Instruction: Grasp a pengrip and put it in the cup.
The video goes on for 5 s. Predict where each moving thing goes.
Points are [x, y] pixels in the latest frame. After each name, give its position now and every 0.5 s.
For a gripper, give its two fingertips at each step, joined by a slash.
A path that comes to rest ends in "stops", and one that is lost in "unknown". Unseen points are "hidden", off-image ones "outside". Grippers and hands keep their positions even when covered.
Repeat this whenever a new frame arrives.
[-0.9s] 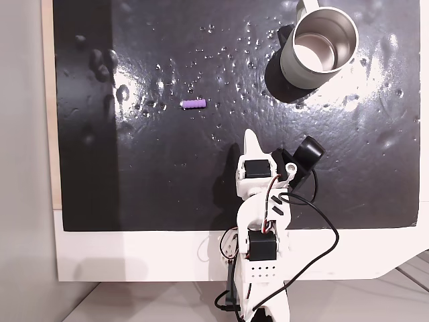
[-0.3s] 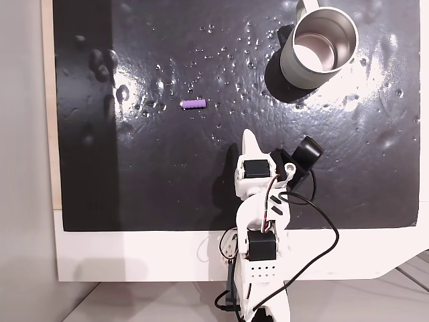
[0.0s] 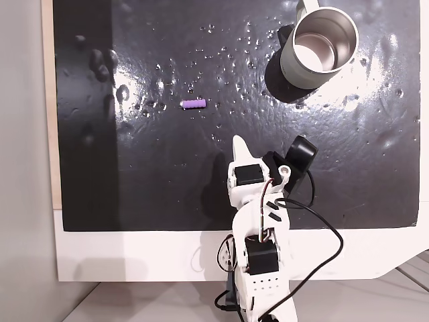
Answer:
purple pen grip: [194, 104] [194, 104] [194, 104] hidden hidden hidden hidden hidden hidden hidden [339, 40]
gripper: [242, 138]/[242, 138] [235, 129]/[236, 113] [209, 122]/[214, 91] [202, 120]/[205, 89] [196, 125]/[197, 98] [195, 121]/[195, 106] [194, 119]/[194, 118] [181, 90]/[181, 88] [249, 82]/[250, 80] [315, 49]/[316, 47] [335, 43]/[347, 23]

